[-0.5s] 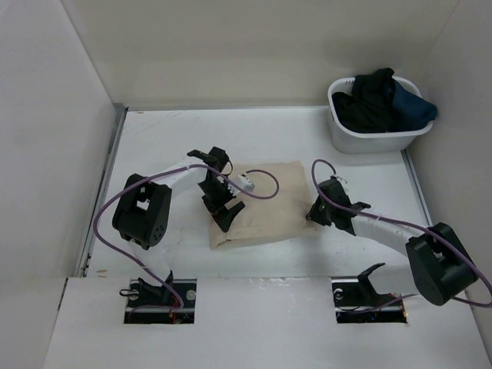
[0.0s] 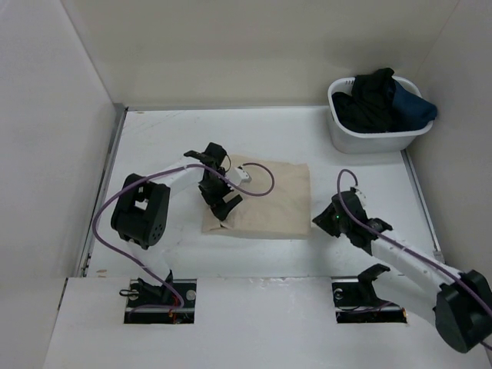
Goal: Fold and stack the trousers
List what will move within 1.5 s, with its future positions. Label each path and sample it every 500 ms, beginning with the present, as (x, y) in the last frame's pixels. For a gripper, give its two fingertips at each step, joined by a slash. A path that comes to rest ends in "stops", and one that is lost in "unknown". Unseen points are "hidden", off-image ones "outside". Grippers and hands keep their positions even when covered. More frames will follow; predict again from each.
robot's left gripper: (213, 200)/(224, 219) (149, 116)/(177, 127) (91, 154)/(122, 147) (97, 151)/(127, 145)
robot's right gripper: (313, 219)/(317, 222) (364, 165)/(386, 182) (377, 171)/(400, 189) (377, 173)/(400, 190)

